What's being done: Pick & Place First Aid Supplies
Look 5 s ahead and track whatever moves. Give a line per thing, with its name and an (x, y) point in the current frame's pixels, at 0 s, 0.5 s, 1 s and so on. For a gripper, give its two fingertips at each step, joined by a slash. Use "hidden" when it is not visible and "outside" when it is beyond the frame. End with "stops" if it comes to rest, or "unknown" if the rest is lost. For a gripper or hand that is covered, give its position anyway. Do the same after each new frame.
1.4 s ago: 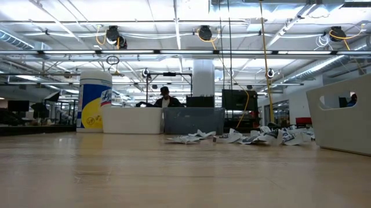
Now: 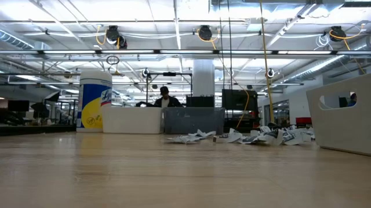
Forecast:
red and white first aid packet: hidden hidden hidden hidden hidden hidden hidden hidden (47, 37) (121, 20) hidden
robot's left gripper: outside outside outside outside outside outside outside outside (62, 30)/(62, 30) (137, 17)/(137, 17) outside

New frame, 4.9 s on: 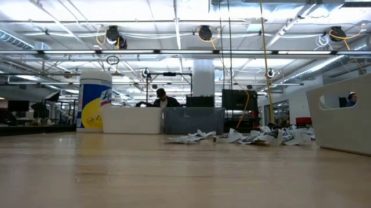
robot's right gripper: outside outside outside outside outside outside outside outside outside (368, 53)/outside outside

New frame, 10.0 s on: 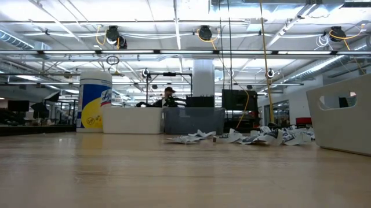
robot's left gripper: outside outside outside outside outside outside (9, 13)/(9, 13) outside outside outside outside

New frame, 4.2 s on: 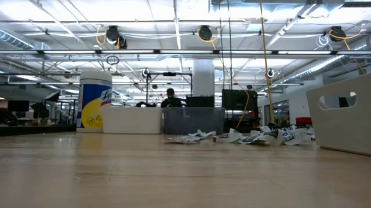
robot's right gripper: outside outside outside outside (369, 2)/(369, 2) outside outside outside outside outside outside

